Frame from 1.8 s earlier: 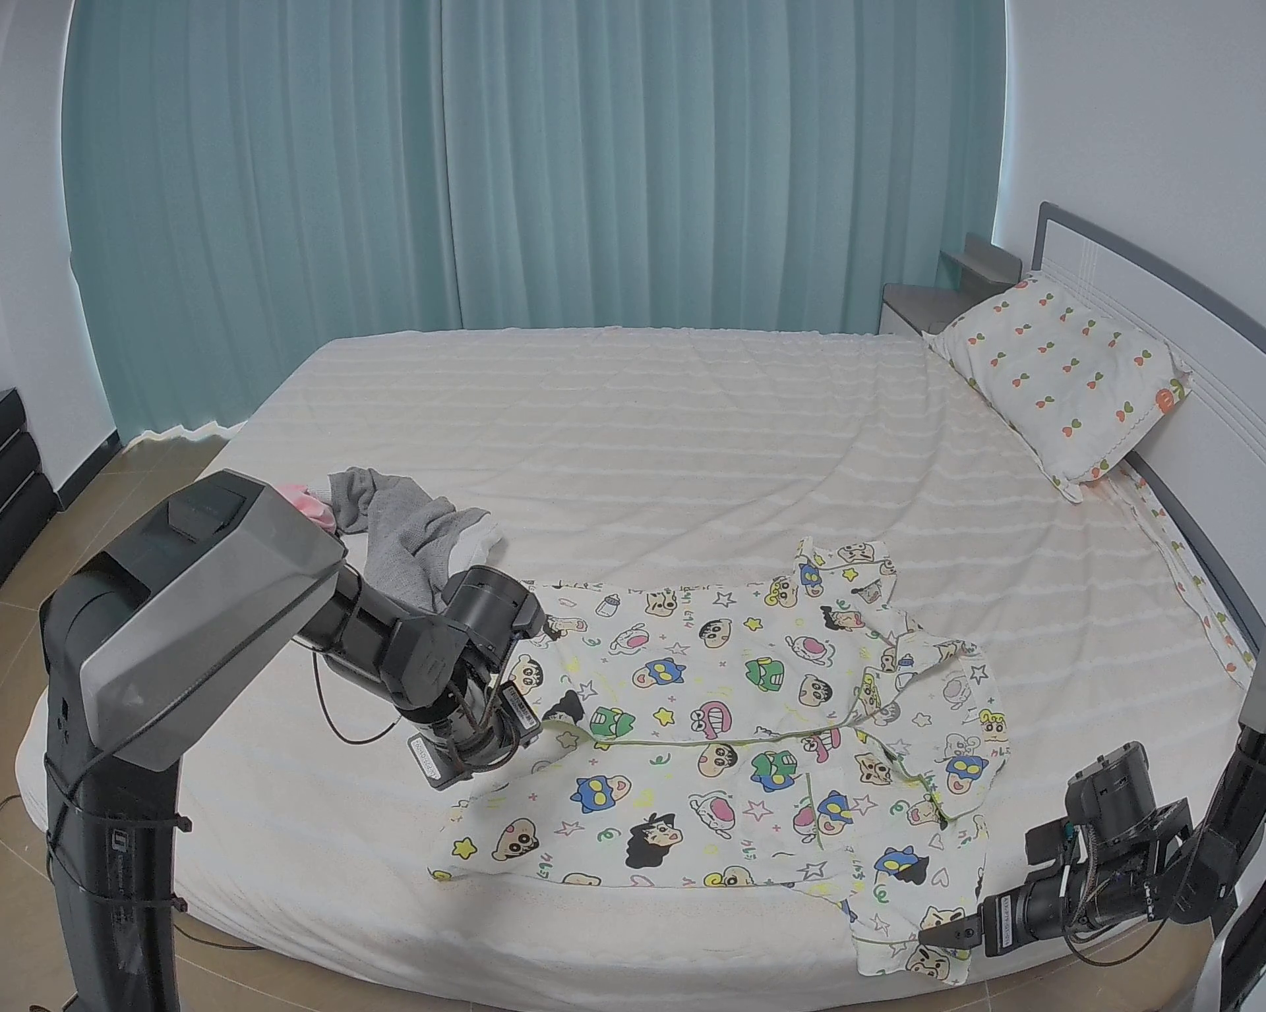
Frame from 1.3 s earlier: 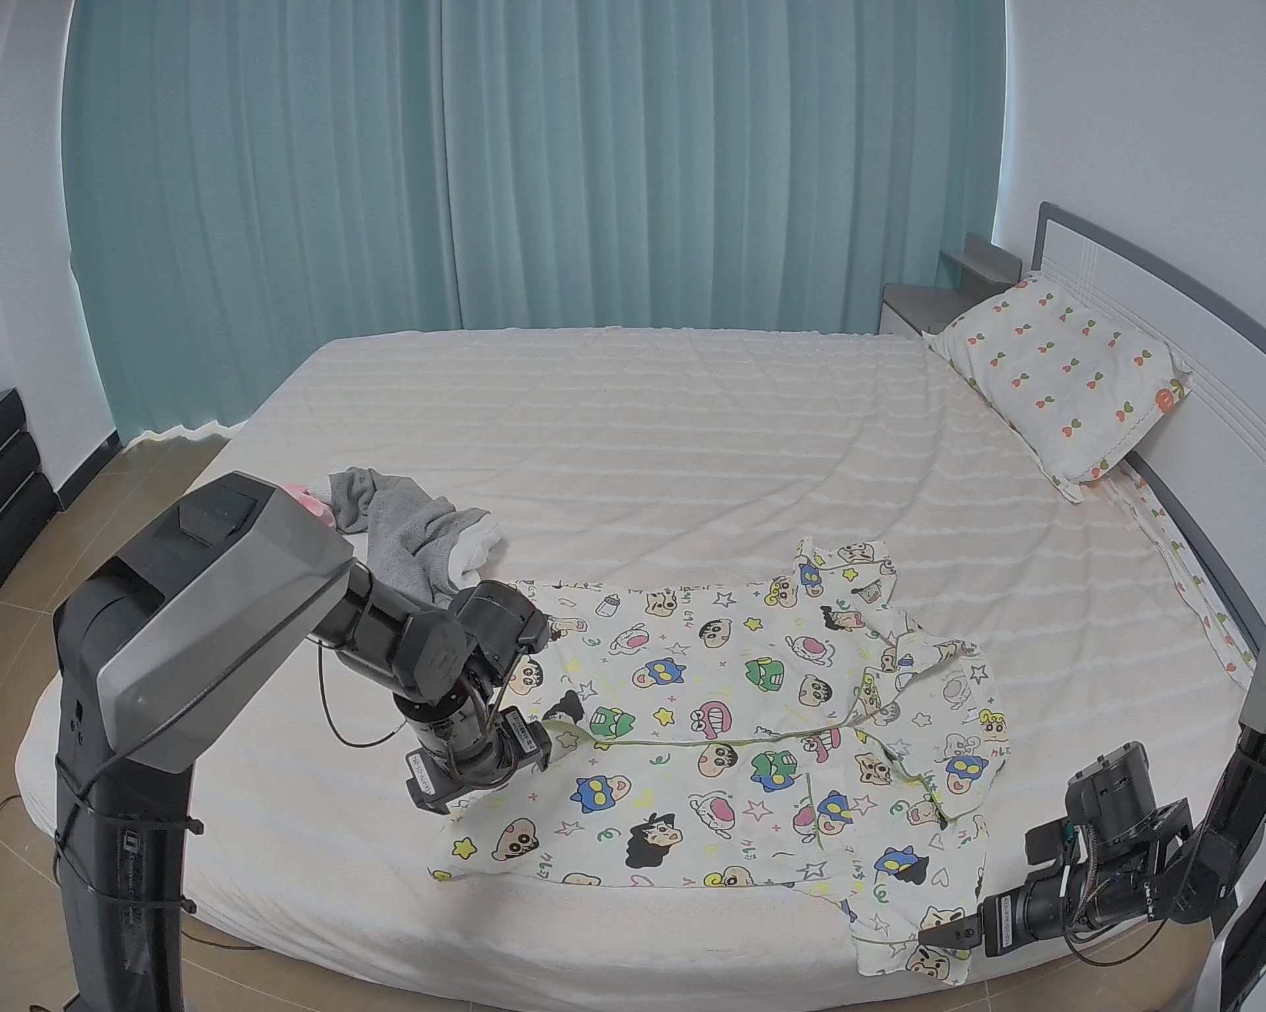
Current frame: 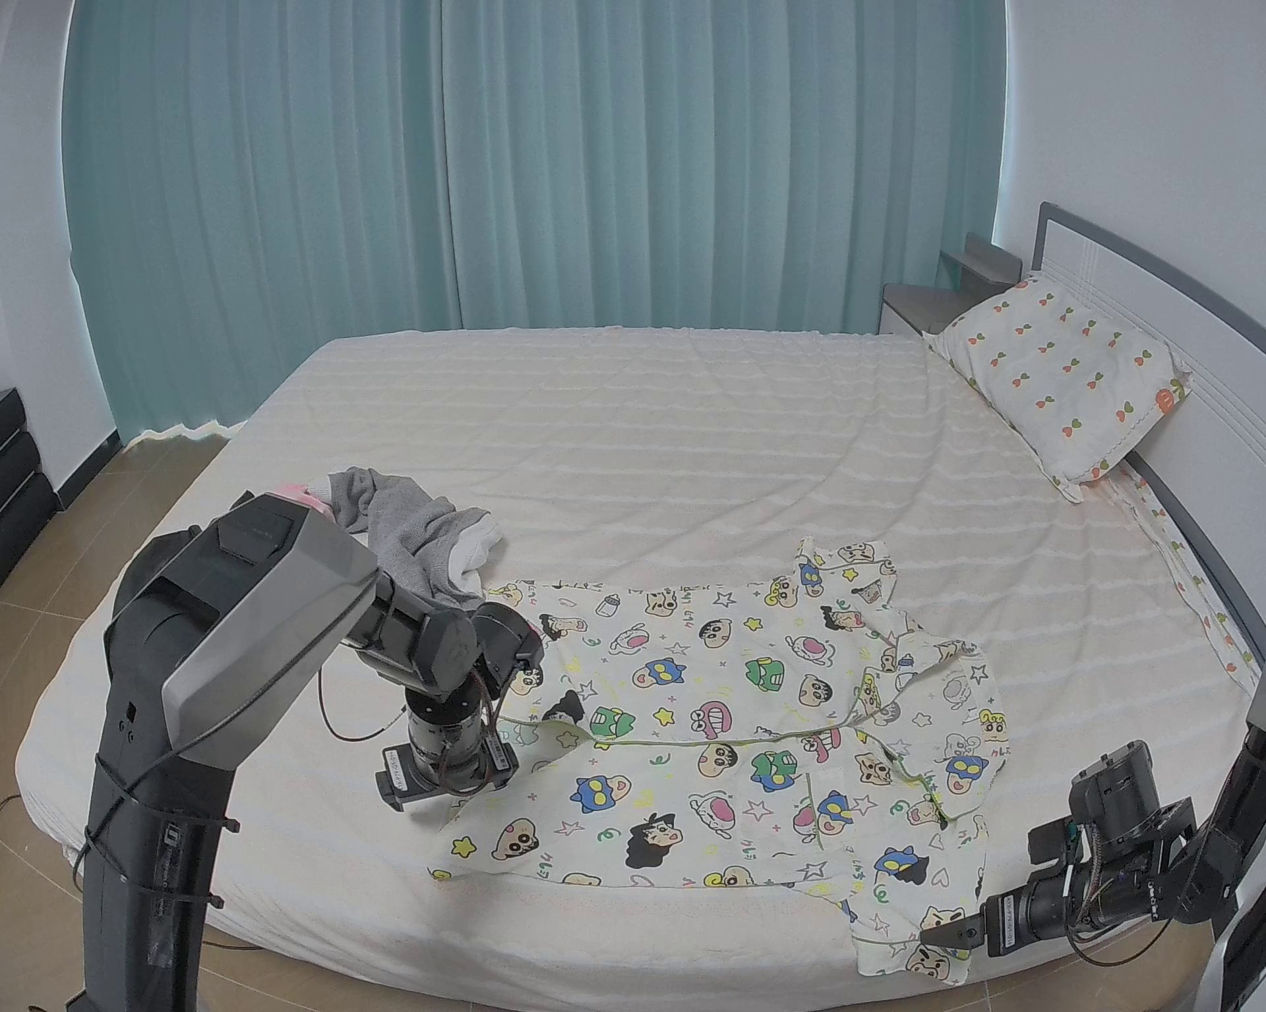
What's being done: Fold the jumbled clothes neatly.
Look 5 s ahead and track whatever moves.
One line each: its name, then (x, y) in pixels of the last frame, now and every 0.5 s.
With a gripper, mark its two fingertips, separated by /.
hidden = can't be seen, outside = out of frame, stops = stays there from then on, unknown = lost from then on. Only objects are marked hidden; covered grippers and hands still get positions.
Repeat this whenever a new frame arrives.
robot's left gripper: (406, 807)/(496, 788) (479, 837)/(578, 815) (499, 857)/(604, 842) (535, 835)/(634, 793) (492, 825)/(580, 775) (493, 830)/(575, 773) (501, 851)/(577, 797) (538, 829)/(542, 826) (512, 807)/(522, 801) (486, 817)/(572, 779) (530, 802)/(535, 800)

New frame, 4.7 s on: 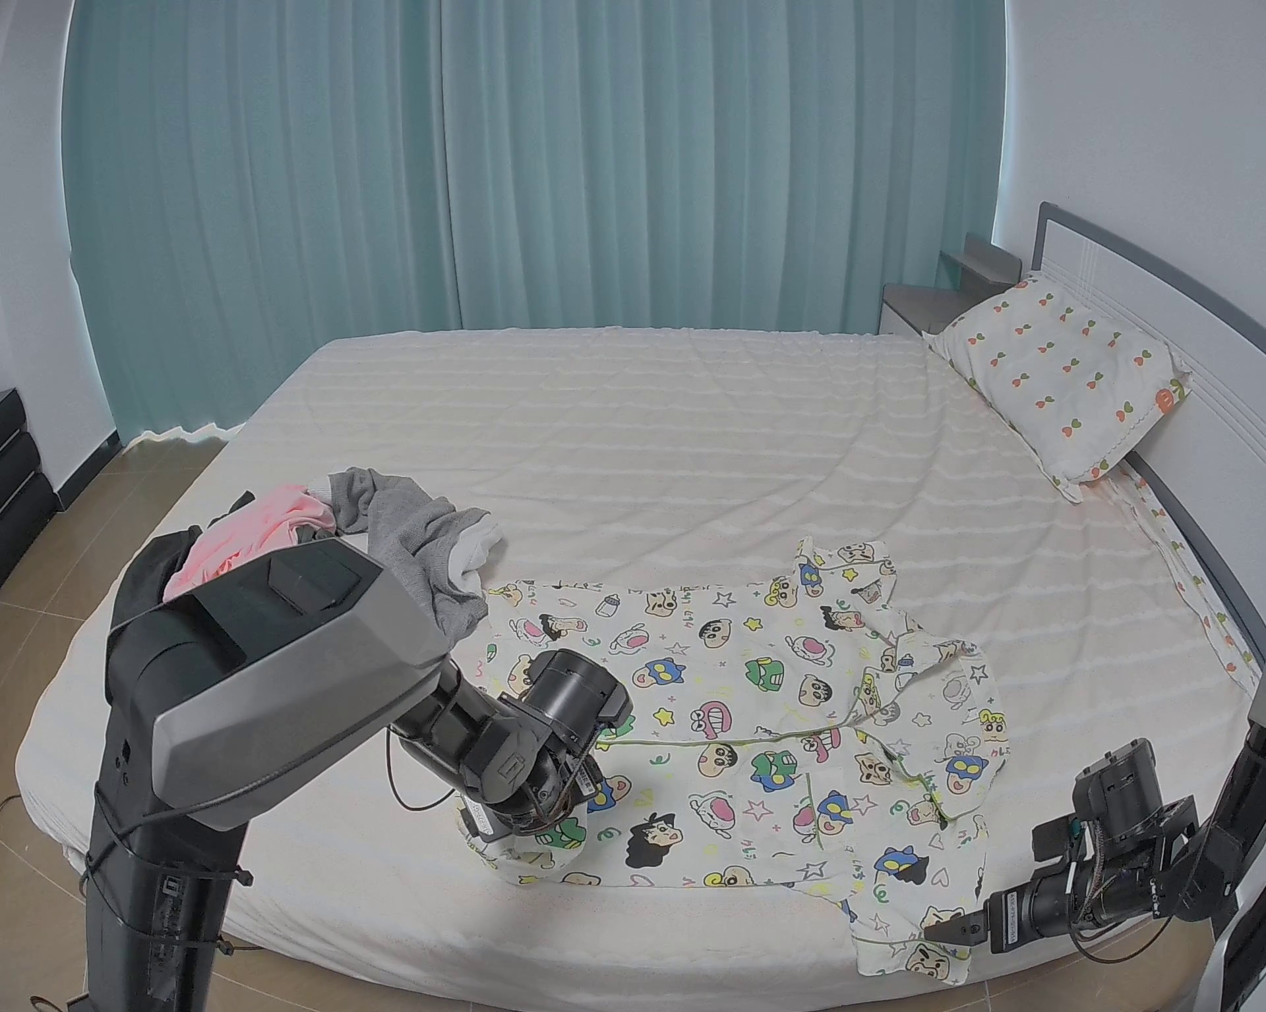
robot's left gripper: (496, 817)/(576, 784) (530, 805)/(534, 803) (504, 812)/(570, 784) (536, 803)/(558, 795) (537, 791)/(541, 790) (485, 753)/(489, 752) (477, 718)/(487, 717) (418, 705)/(505, 696) (412, 822)/(504, 824) (437, 841)/(493, 844) (438, 809)/(442, 809)

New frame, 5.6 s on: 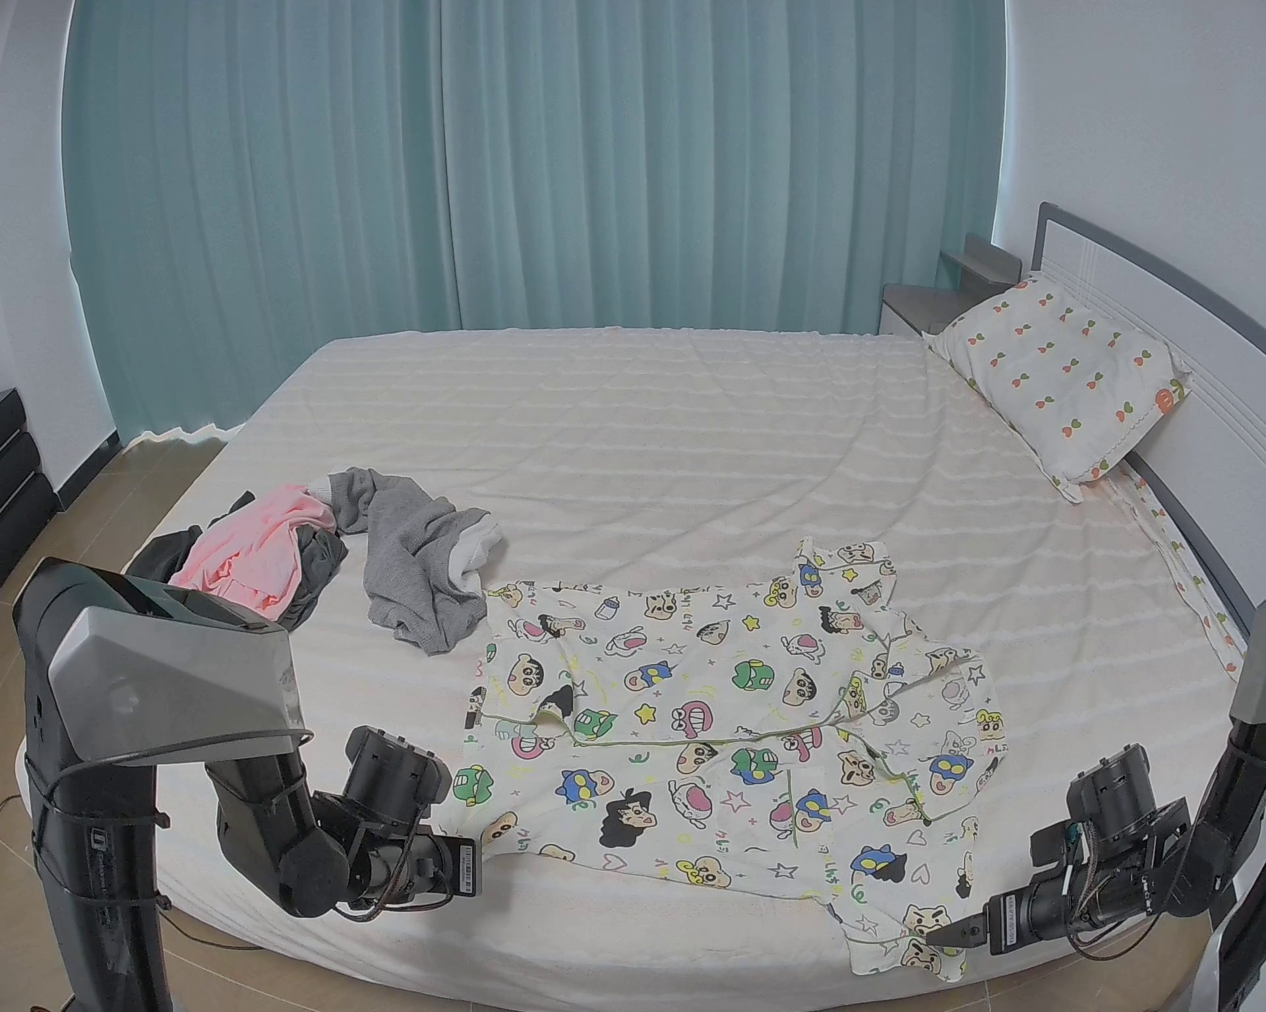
white cartoon-print pajama shirt: (738, 743) (738, 743) (738, 743) (739, 747) (740, 753) (742, 759) (744, 773) (740, 747) (740, 717) stops
robot's left gripper: (453, 855)/(457, 856) (455, 852)/(459, 852) (456, 851)/(460, 852) (453, 859)/(457, 860) (450, 865)/(454, 865) (447, 880)/(451, 881) (446, 901)/(450, 901) (467, 795)/(472, 794) (464, 730)/(468, 729) (493, 691)/(497, 690) (480, 686)/(538, 663)
robot's right gripper: (930, 935)/(1004, 915) (918, 943)/(988, 914) (887, 941)/(957, 909) (928, 927)/(933, 926) (943, 954)/(946, 953) (967, 963)/(970, 962) (974, 963)/(977, 962) (990, 859)/(992, 858) (987, 767)/(990, 767) (973, 762)/(976, 762) (944, 746)/(991, 754)

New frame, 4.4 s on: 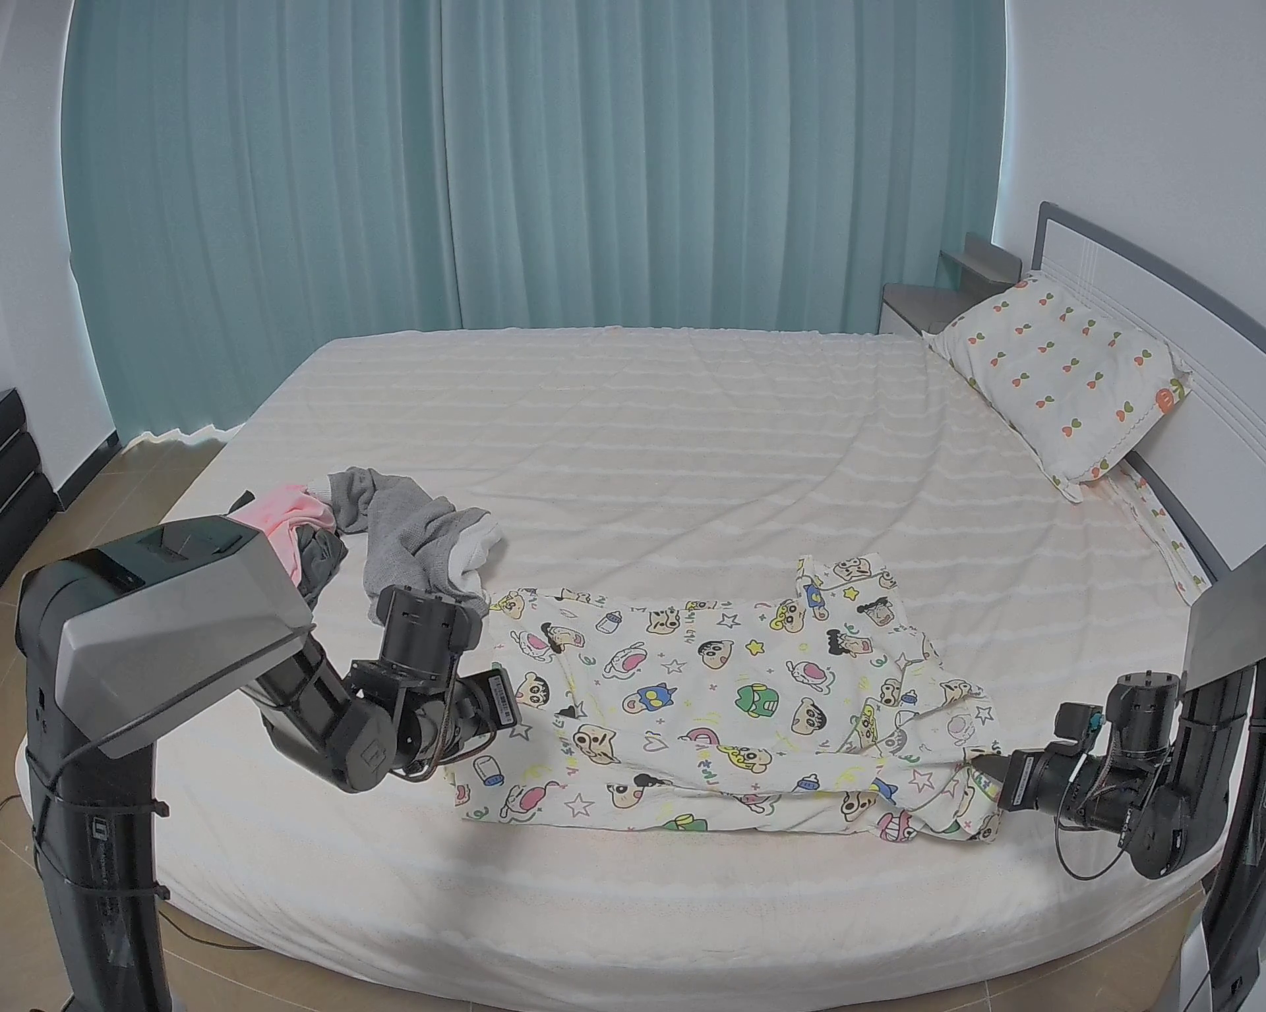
robot's left gripper: (488, 694)/(492, 693) (497, 686)/(523, 676) (457, 678)/(535, 642) (452, 761)/(537, 754) (462, 776)/(545, 776) (488, 769)/(546, 765) (507, 756)/(510, 755) (506, 725)/(510, 725) stops
robot's right gripper: (974, 760)/(977, 760) (955, 746)/(983, 751) (951, 745)/(1003, 758) (952, 752)/(998, 771) (946, 761)/(993, 778) (943, 767)/(990, 783) (943, 768)/(989, 784) (943, 766)/(990, 783) (937, 769)/(985, 796) (924, 758)/(972, 790) (922, 778)/(974, 808)

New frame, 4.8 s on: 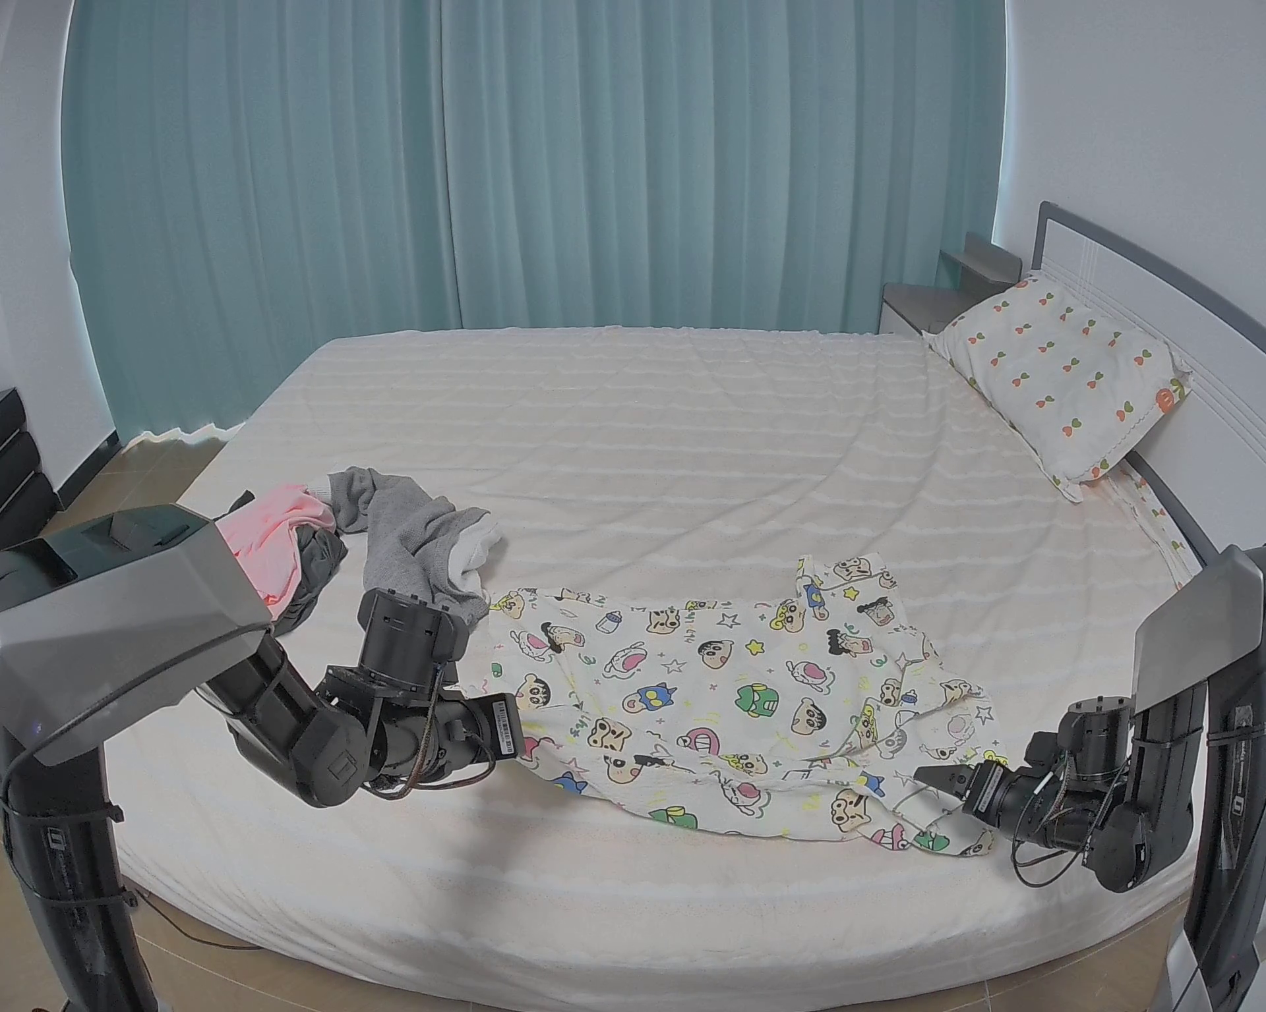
robot's right gripper: (919, 775)/(968, 806) (908, 772)/(960, 801) (954, 756)/(956, 757) (952, 772)/(954, 774) (926, 759)/(975, 793) (940, 747)/(988, 781) (926, 763)/(975, 798) (904, 763)/(956, 796) (907, 748)/(940, 772) (965, 704)/(968, 706) (1026, 631)/(1028, 634)

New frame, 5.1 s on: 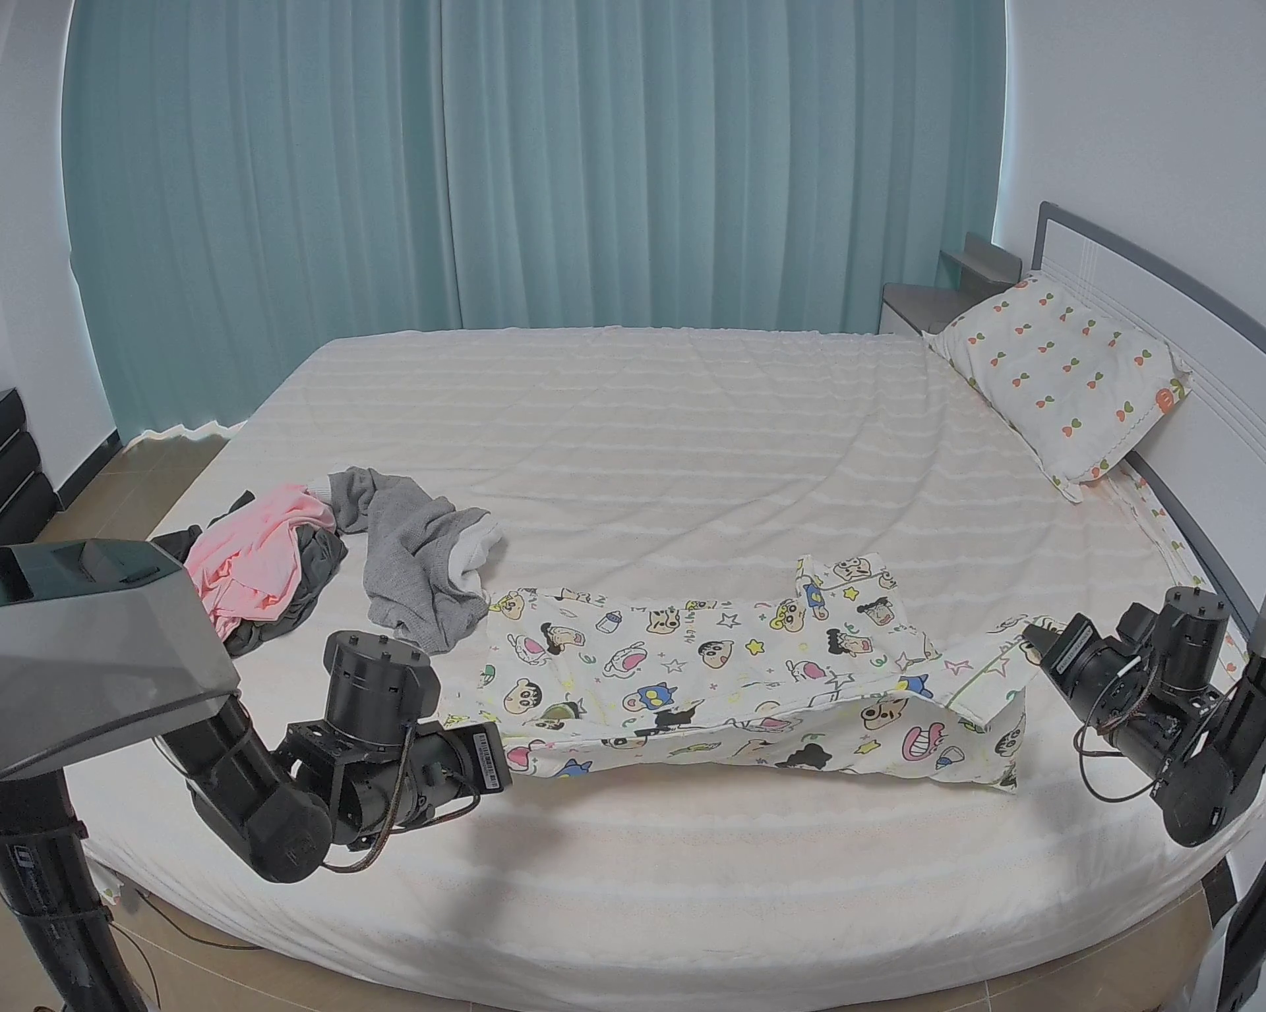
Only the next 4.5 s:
white cartoon-print pajama shirt: (748, 686) (758, 672) (755, 681) (750, 689) (743, 709) (740, 733) (738, 721) (738, 713) stops
robot's left gripper: (486, 744)/(490, 744) (499, 673)/(503, 671) (501, 688)/(506, 688) (484, 689)/(489, 688) (473, 809)/(476, 810) (475, 848)/(479, 849) (509, 748)/(514, 748) (503, 728)/(507, 727) (511, 733)/(515, 732) (468, 723)/(539, 697)
robot's right gripper: (1033, 633)/(1035, 636) (1056, 633)/(1058, 635) (1052, 661)/(1054, 664) (1051, 675)/(1053, 677) (1034, 752)/(1037, 753) (1017, 786)/(1020, 787) (1006, 742)/(1009, 743) (973, 707)/(976, 709) (961, 684)/(963, 686) (960, 684)/(962, 686)

